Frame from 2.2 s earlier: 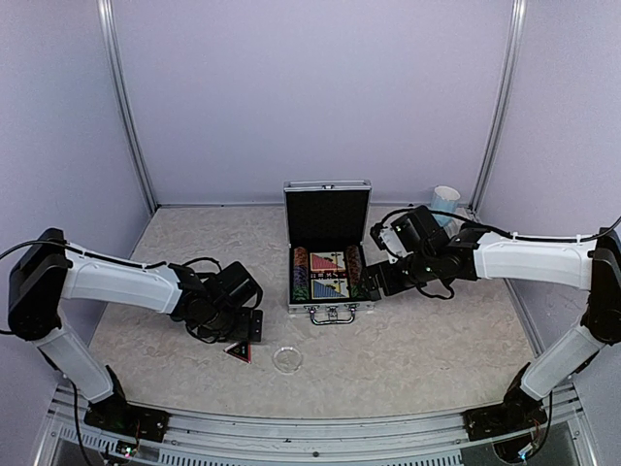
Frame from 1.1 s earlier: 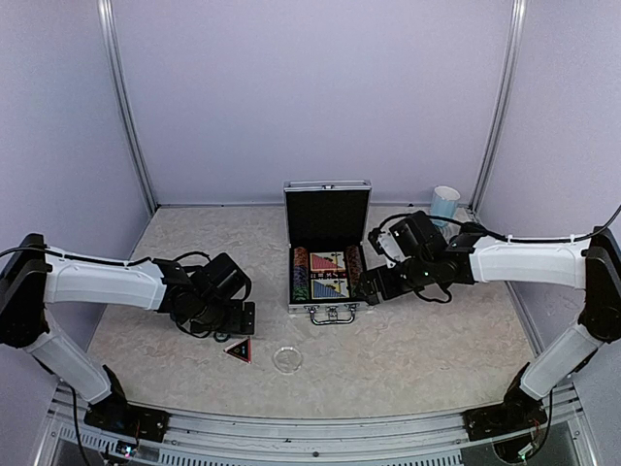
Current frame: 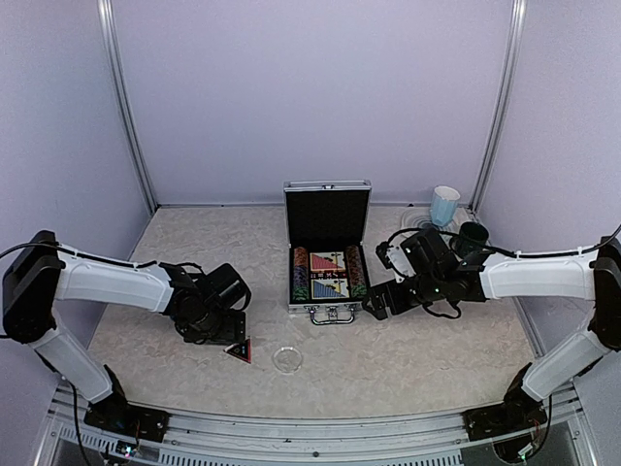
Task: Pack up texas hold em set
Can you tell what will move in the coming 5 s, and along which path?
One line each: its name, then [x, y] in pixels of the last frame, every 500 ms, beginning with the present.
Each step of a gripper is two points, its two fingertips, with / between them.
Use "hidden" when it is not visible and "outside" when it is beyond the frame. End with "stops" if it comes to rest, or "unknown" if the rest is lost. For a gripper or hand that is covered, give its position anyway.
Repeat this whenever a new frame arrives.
robot's left gripper: [205, 334]/[241, 334] [210, 337]/[241, 336] [211, 337]/[233, 336] [215, 335]/[229, 334] [215, 332]/[228, 332] [213, 322]/[237, 324] [222, 308]/[261, 313] [223, 307]/[263, 313] [217, 305]/[257, 310] stops
robot's right gripper: [363, 305]/[395, 293] [364, 304]/[396, 292] [365, 306]/[397, 294] [365, 303]/[397, 292] [364, 303]/[395, 292] [360, 301]/[392, 289] [364, 300]/[396, 287] [371, 294]/[404, 277] [381, 282]/[415, 263] [378, 280]/[412, 262] [373, 279]/[407, 263]

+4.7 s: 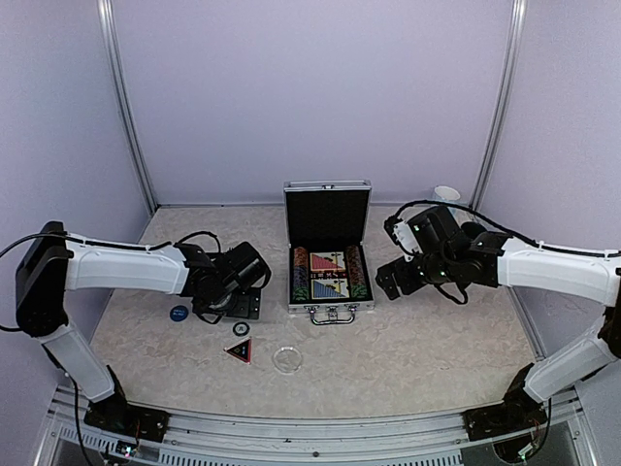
robot's left gripper: [211, 303]/[251, 306] [215, 307]/[256, 312] [218, 315]/[259, 321] [222, 323]/[262, 330] [222, 319]/[263, 324] [224, 320]/[265, 325] [227, 316]/[269, 321] [231, 319]/[273, 326] [228, 324]/[268, 330] [230, 329]/[263, 333] [233, 328]/[257, 330]
robot's right gripper: [377, 281]/[410, 263] [370, 271]/[405, 256] [360, 279]/[393, 264] [347, 273]/[378, 257] [345, 267]/[377, 251] [347, 261]/[380, 250] [349, 259]/[383, 247] [358, 262]/[391, 252] [360, 272]/[391, 263] [356, 273]/[387, 263] [358, 276]/[388, 267]

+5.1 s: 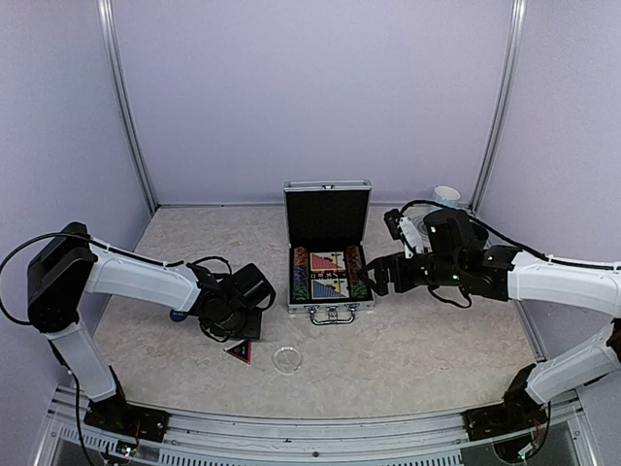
robot's right gripper: [359, 274]/[389, 264] [359, 272]/[390, 263] [358, 275]/[388, 266] [356, 274]/[386, 265] [356, 275]/[386, 265] [359, 271]/[389, 261] [362, 270]/[392, 260] [364, 269]/[394, 258] [364, 269]/[395, 259] [361, 273]/[390, 264] [351, 280]/[378, 275]

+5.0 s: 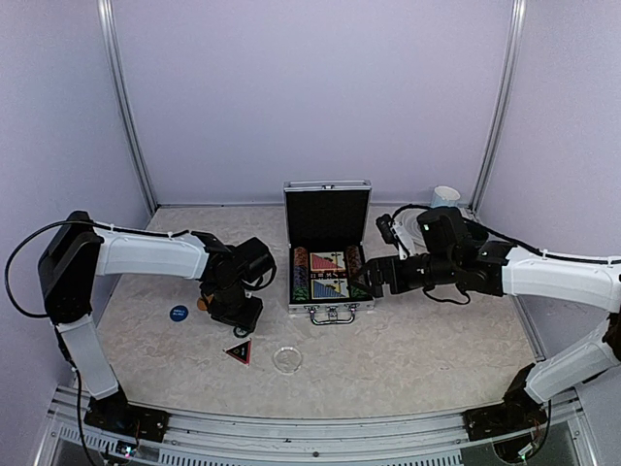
robot's left gripper: [234, 323]/[253, 329] [229, 327]/[251, 335] [234, 330]/[252, 335] [237, 330]/[251, 334] [247, 319]/[262, 324] [284, 312]/[300, 319] [307, 311]/[324, 319] [319, 314]/[336, 324] stops
robot's right gripper: [351, 280]/[378, 275] [349, 280]/[376, 276] [349, 280]/[376, 276] [349, 280]/[376, 276] [347, 281]/[374, 278] [350, 268]/[374, 278] [352, 277]/[367, 292] [340, 282]/[349, 296] [326, 299]/[333, 310] [324, 311]/[327, 316] [325, 318]/[326, 319]

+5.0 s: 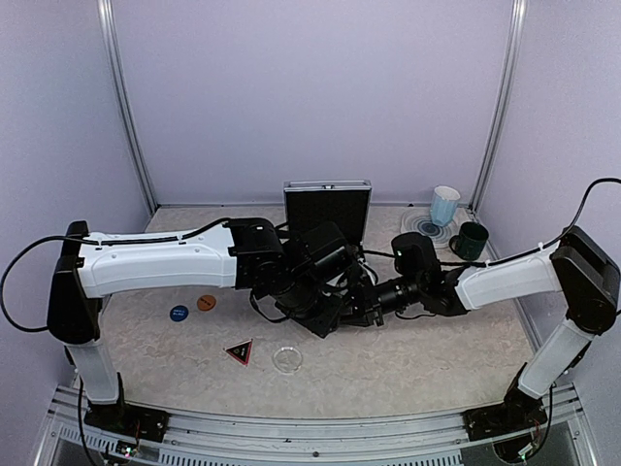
robot's left gripper: [319, 318]/[336, 327] [303, 312]/[343, 334] [226, 283]/[267, 287] [214, 268]/[252, 267] [219, 243]/[255, 243] [207, 225]/[244, 225] [206, 233]/[244, 235] stops
robot's right gripper: [325, 319]/[326, 320] [323, 318]/[323, 319] [325, 282]/[325, 281] [331, 275]/[331, 274] [334, 264]/[334, 263] [331, 266]/[331, 265] [311, 280]/[312, 280] [297, 297]/[297, 297] [299, 298]/[299, 297] [298, 297]/[298, 287] [294, 294]/[294, 292]

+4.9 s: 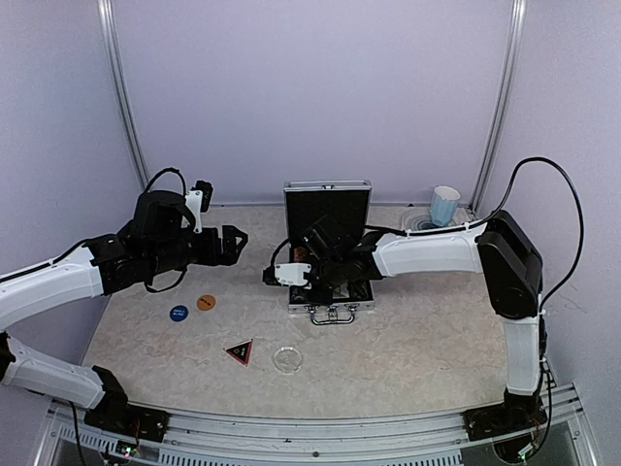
robot's left gripper: [209, 235]/[246, 238] [210, 236]/[246, 238] [210, 236]/[246, 238] [210, 236]/[247, 238] [210, 236]/[246, 238] [210, 236]/[246, 238] [210, 236]/[246, 238] [208, 238]/[244, 238] [204, 232]/[241, 233] [193, 242]/[232, 245] [193, 252]/[232, 253]
robot's right gripper: [295, 294]/[295, 290] [292, 293]/[292, 293] [296, 295]/[296, 295] [298, 297]/[298, 296] [300, 299]/[300, 299] [292, 289]/[292, 289] [295, 297]/[295, 296] [296, 273]/[297, 272] [322, 282]/[336, 255] [347, 284]/[379, 259] [371, 274]/[410, 267]

